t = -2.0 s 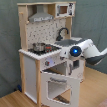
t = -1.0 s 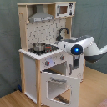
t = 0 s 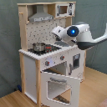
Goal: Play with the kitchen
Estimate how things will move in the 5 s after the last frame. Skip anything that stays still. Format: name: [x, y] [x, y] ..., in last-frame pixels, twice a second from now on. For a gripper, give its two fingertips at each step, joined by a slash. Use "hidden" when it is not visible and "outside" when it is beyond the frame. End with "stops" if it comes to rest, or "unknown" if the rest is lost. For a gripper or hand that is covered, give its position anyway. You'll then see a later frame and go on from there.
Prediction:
gripper: [56, 36]/[64, 42] [54, 37]/[62, 43] [52, 37]/[59, 44] [51, 36]/[57, 43] [51, 37]/[57, 44] [50, 37]/[57, 44] [49, 39]/[56, 44] [47, 38]/[54, 44] [45, 39]/[52, 44] [44, 39]/[51, 44] [42, 41]/[49, 46]

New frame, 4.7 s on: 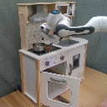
small steel pot: [39, 47] [39, 47] [39, 47] [39, 47] [39, 47] [39, 47] [42, 47] [46, 45] [50, 43] [55, 41] [58, 41]
gripper: [43, 40]/[50, 45] [41, 42]/[49, 46] [40, 43]/[48, 47] [40, 44]/[48, 48] [42, 47]/[50, 49] [45, 48]/[48, 49] [48, 49]/[48, 49] [52, 46]/[52, 46] [57, 42]/[57, 42] [61, 41]/[61, 41] [64, 41]/[64, 41]

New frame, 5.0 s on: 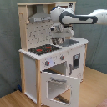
small steel pot: [58, 41] [60, 41] [62, 41] [65, 42] [67, 42] [68, 41] [68, 40] [69, 39] [69, 41] [68, 42] [67, 42]
gripper: [64, 41]/[64, 41] [66, 41]/[66, 41] [68, 42]/[68, 42] [70, 42]/[70, 42] [72, 42]/[72, 42] [74, 42]/[74, 42] [74, 40]/[74, 40] [74, 41]/[74, 41] [75, 42]/[75, 42] [72, 44]/[72, 44] [69, 44]/[70, 45]

